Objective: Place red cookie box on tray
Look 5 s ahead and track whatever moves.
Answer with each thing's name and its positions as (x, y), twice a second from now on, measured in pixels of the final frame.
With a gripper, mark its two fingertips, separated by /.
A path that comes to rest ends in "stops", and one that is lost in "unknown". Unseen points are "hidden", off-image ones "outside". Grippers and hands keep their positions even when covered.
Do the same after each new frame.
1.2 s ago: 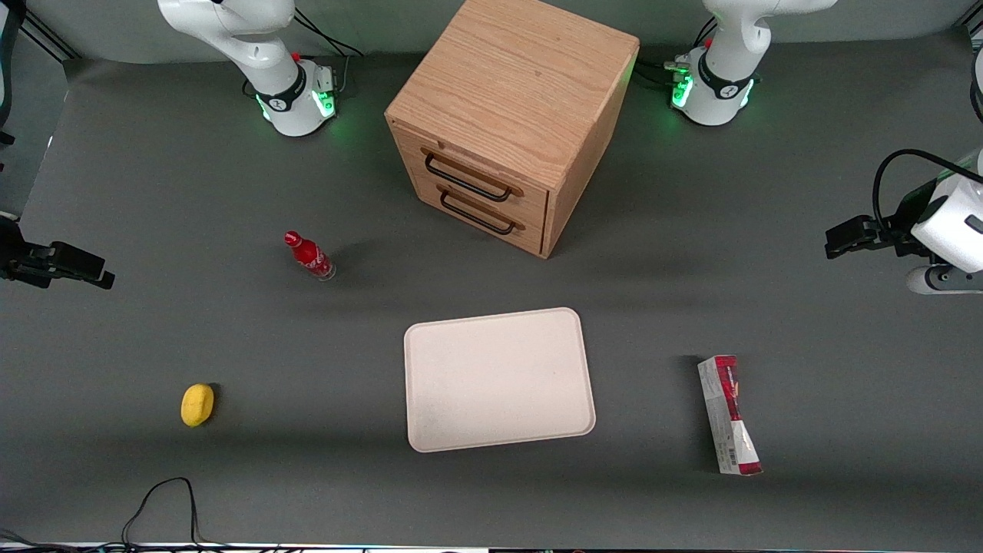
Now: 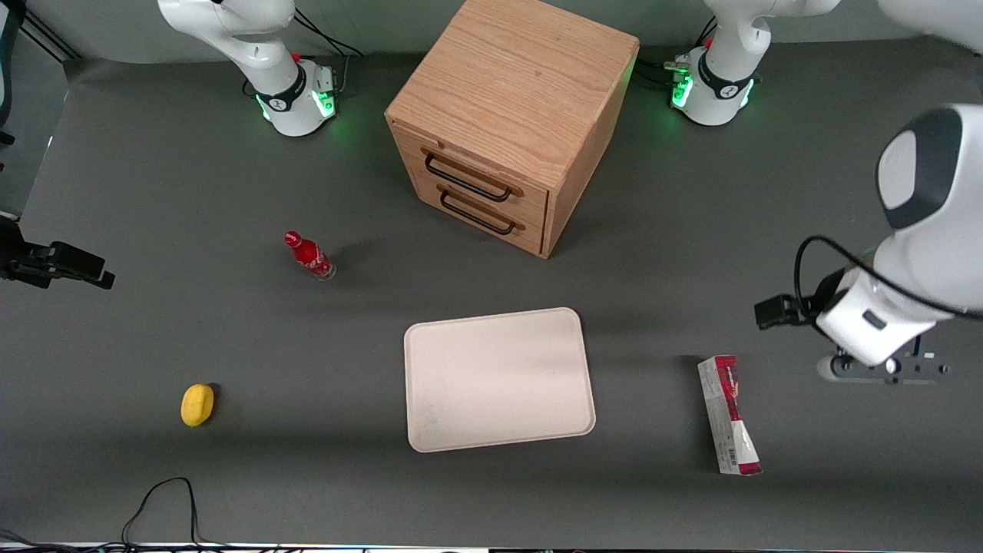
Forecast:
red and white cookie box: (730, 415) (730, 415) (730, 415) (730, 415) (730, 415) (729, 414) (734, 408) (775, 372) (724, 345) (663, 318) (603, 292)
gripper: (762, 322)/(825, 323) (769, 378)/(829, 376) (736, 393)/(789, 392) (714, 402)/(762, 401) (708, 406)/(753, 404) (722, 406)/(734, 405) (728, 401)/(729, 401) (771, 363)/(772, 363) (831, 283)/(833, 283) (692, 274)/(694, 274) (590, 267)/(592, 267)

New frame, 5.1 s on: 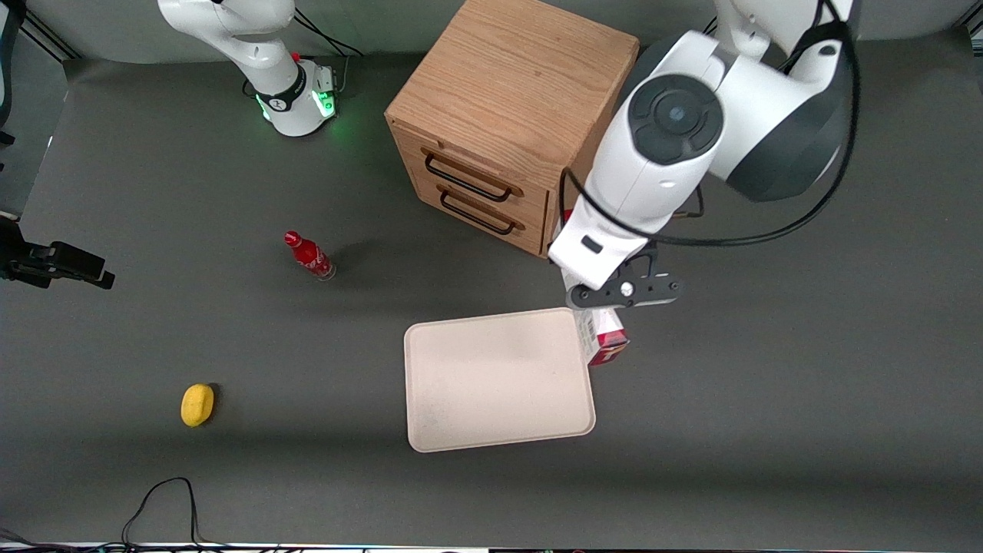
red and white cookie box: (593, 287) (576, 328) (565, 356) stops
gripper: (583, 272)/(585, 272) (558, 331)/(559, 331) (558, 346)/(559, 346) (560, 350)/(562, 350) (550, 343)/(586, 340) (578, 274)/(636, 269) (709, 263)/(775, 258) (824, 267)/(889, 264) (830, 259)/(894, 255) (822, 256)/(884, 252) (818, 247)/(880, 247)

